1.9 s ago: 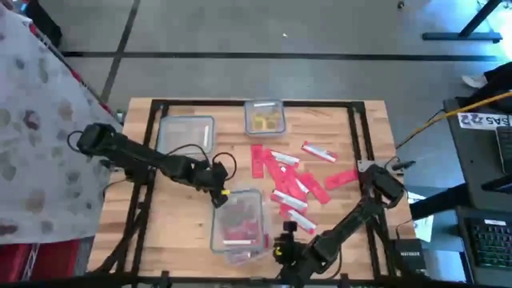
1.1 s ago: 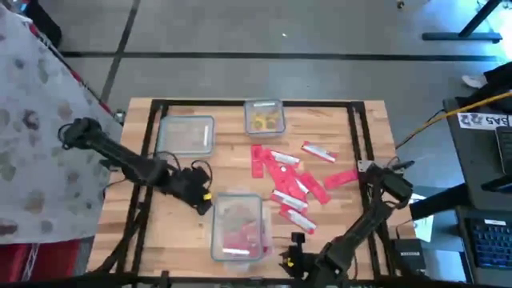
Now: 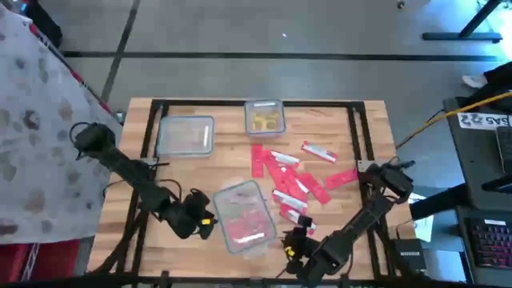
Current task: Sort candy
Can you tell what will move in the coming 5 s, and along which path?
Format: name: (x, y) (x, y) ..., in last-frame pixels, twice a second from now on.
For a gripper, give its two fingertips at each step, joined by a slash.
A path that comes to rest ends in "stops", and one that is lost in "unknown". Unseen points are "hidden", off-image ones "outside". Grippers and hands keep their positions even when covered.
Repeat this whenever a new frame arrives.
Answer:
clear lid with teal rim: (244, 217) (245, 217) (246, 218) (249, 222) (247, 222) (241, 222) (236, 226) (230, 224) (240, 209) (245, 204) (238, 204)
clear container with pink candy: (246, 222) (247, 222) (248, 223) (250, 226) (249, 226) (244, 226) (238, 229) (234, 227) (242, 213) (246, 206) (238, 206)
robot's left gripper: (215, 216)/(218, 221) (220, 225)/(221, 231) (237, 223)/(239, 229) (241, 231)/(242, 238) (245, 222)/(246, 228) (240, 237)/(241, 243) (235, 243)/(236, 249) (229, 242)/(230, 249) (242, 223)/(244, 229) (244, 220)/(247, 226) (246, 223)/(247, 227)
robot's right gripper: (281, 239)/(283, 232) (282, 244)/(284, 237) (261, 238)/(263, 231) (262, 245)/(262, 238) (281, 260)/(281, 253) (269, 239)/(271, 232) (271, 236)/(274, 229) (271, 236)/(273, 229) (262, 237)/(264, 230) (264, 232)/(265, 227) (261, 216)/(261, 216)

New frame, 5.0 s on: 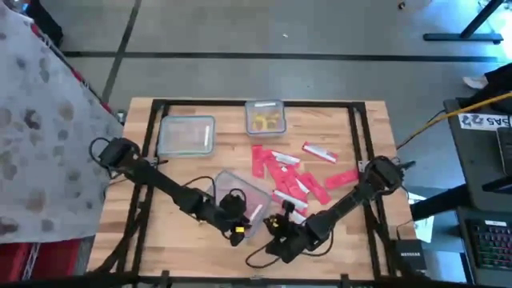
clear lid with teal rim: (238, 204) (235, 205) (226, 206) (238, 199) (241, 196) (241, 198) (242, 201) (240, 206) (238, 209) (241, 202) (245, 200)
clear container with pink candy: (238, 206) (236, 206) (227, 207) (239, 200) (242, 198) (241, 201) (242, 203) (240, 207) (239, 211) (242, 204) (245, 202)
robot's left gripper: (246, 223)/(247, 227) (246, 224)/(246, 224) (247, 222)/(247, 222) (270, 211)/(270, 211) (232, 203)/(232, 203) (239, 216)/(239, 216) (242, 213)/(242, 213) (244, 219)/(244, 219) (254, 220)/(254, 220) (258, 206)/(258, 206) (259, 205)/(259, 205)
robot's right gripper: (261, 216)/(261, 216) (260, 213)/(260, 213) (258, 206)/(258, 206) (266, 230)/(266, 230) (256, 227)/(256, 227) (271, 206)/(271, 206) (259, 232)/(259, 232) (254, 217)/(254, 217) (273, 186)/(273, 186) (258, 238)/(258, 238) (269, 204)/(269, 204)

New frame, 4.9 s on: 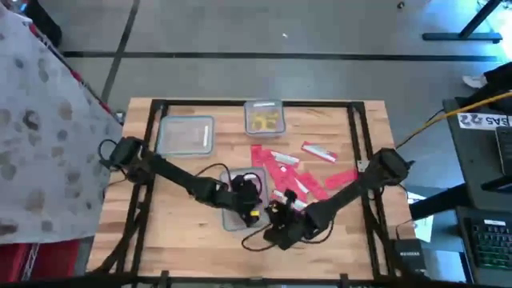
clear lid with teal rim: (244, 198) (247, 206) (246, 205) (245, 202) (241, 205) (236, 215) (240, 208) (245, 216) (245, 215) stops
clear container with pink candy: (244, 200) (247, 207) (246, 207) (245, 203) (241, 206) (237, 216) (240, 209) (245, 217) (245, 216) stops
robot's left gripper: (258, 204)/(258, 204) (263, 206)/(263, 206) (245, 203)/(245, 203) (243, 209)/(243, 209) (246, 210)/(246, 210) (252, 207)/(252, 207) (252, 198)/(252, 198) (251, 202)/(251, 202) stops
robot's right gripper: (265, 209)/(265, 209) (275, 217)/(275, 217) (255, 246)/(255, 246) (256, 230)/(256, 230) (262, 211)/(262, 211) (273, 205)/(273, 204) (266, 215)/(266, 215) (279, 196)/(279, 196) (274, 222)/(274, 222) (262, 218)/(262, 218) (271, 229)/(271, 229)

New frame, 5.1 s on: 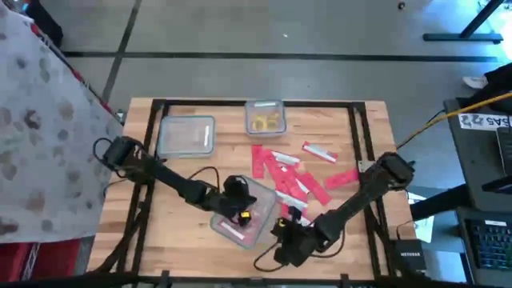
clear lid with teal rim: (245, 212) (245, 211) (244, 210) (243, 212) (241, 214) (246, 211) (252, 207) (254, 204) (254, 200) (255, 198) (259, 194)
clear container with pink candy: (245, 213) (245, 211) (244, 211) (243, 213) (241, 215) (246, 212) (252, 208) (254, 204) (254, 201) (255, 199) (259, 194)
robot's left gripper: (252, 203)/(252, 203) (252, 203)/(252, 203) (252, 202)/(252, 202) (248, 192)/(248, 192) (212, 194)/(212, 194) (224, 206)/(224, 206) (233, 204)/(233, 204) (222, 199)/(222, 199) (230, 204)/(229, 211) (228, 197)/(227, 208) (235, 192)/(234, 205)
robot's right gripper: (270, 231)/(270, 231) (264, 220)/(264, 220) (267, 213)/(267, 213) (270, 221)/(270, 221) (267, 222)/(267, 221) (266, 215)/(266, 215) (276, 207)/(276, 207) (283, 206)/(284, 204) (278, 214)/(280, 204) (281, 211)/(282, 201) (277, 207)/(278, 197)

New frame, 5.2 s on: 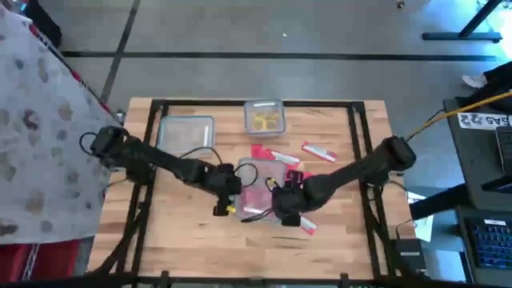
clear lid with teal rim: (261, 190) (284, 161) (296, 143) (302, 126) (286, 119) (287, 119) (294, 119) (304, 119) stops
clear container with pink candy: (261, 191) (284, 162) (297, 144) (303, 128) (287, 121) (289, 121) (295, 121) (304, 120) stops
pink and white candy packet: (319, 151) (319, 151) hidden hidden (321, 153) (322, 153) hidden hidden (328, 156) (328, 156) (319, 163)
robot's left gripper: (238, 186)/(237, 199) (257, 157)/(258, 169) (280, 139)/(281, 151) (299, 115)/(302, 127) (290, 114)/(292, 127) (273, 108)/(276, 122) (282, 122)/(285, 134) (284, 117)/(287, 128) (268, 133)/(271, 147) (241, 170)/(245, 185) (216, 176)/(223, 189)
robot's right gripper: (281, 202)/(283, 191) (305, 172)/(308, 162) (323, 163)/(326, 154) (323, 148)/(329, 140) (323, 149)/(329, 141) (313, 152)/(319, 144) (299, 168)/(304, 159) (309, 168)/(315, 160) (325, 166)/(333, 162) (333, 157)/(336, 156) (324, 166)/(325, 166)

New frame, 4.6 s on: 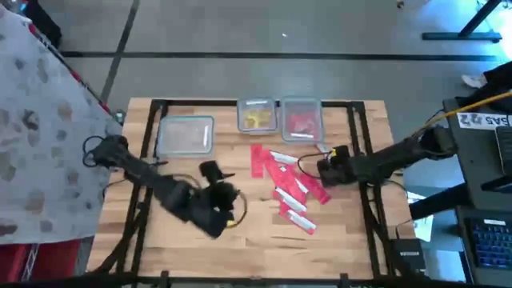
empty clear lidded container: (186, 136) (186, 136) (186, 136) (186, 136) (188, 142) (200, 173) (211, 204) (216, 209) (225, 203) (232, 189) (232, 184)
pink and white candy packet: (328, 156) (317, 164) (309, 171) stops
robot's left gripper: (235, 173)/(240, 187) (212, 175)/(220, 189) (210, 172)/(218, 185) (211, 140)/(220, 151) (189, 125)/(197, 134) (209, 146)/(216, 155) (230, 198)/(231, 211) (212, 188)/(217, 200) (233, 186)/(238, 197) (243, 177)/(248, 188) (235, 173)/(240, 185)
robot's right gripper: (335, 157)/(336, 157) (319, 173)/(319, 173) (303, 192)/(303, 192) (291, 179)/(291, 179) (283, 193)/(283, 193) (268, 217)/(268, 217) (264, 213)/(264, 213) (253, 216)/(253, 216) (259, 234)/(259, 233) (257, 227)/(259, 219) (258, 219)/(260, 212)

